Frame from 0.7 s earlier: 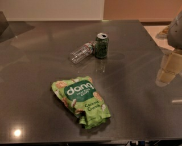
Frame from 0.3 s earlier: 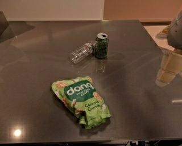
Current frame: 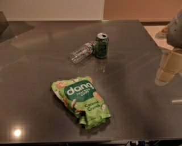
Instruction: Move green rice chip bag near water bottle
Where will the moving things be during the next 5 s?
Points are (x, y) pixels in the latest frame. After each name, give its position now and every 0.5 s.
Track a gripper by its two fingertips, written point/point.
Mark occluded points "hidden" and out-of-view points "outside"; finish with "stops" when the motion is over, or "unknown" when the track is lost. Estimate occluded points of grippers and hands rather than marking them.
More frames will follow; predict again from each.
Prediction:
green rice chip bag: (82, 100) (82, 100) (82, 100) (82, 100) (82, 100) (82, 100) (82, 100) (82, 98) (83, 88) (85, 75) (85, 70)
robot gripper with tan fingers: (160, 84)/(156, 36) (137, 85)/(137, 42) (116, 89)/(122, 49) (99, 97)/(109, 57) (86, 109)/(98, 68) (83, 115)/(95, 77) (80, 120)/(91, 86) (82, 116)/(88, 99) (86, 102)/(89, 92) (88, 84)/(91, 78) (88, 78)/(91, 72)

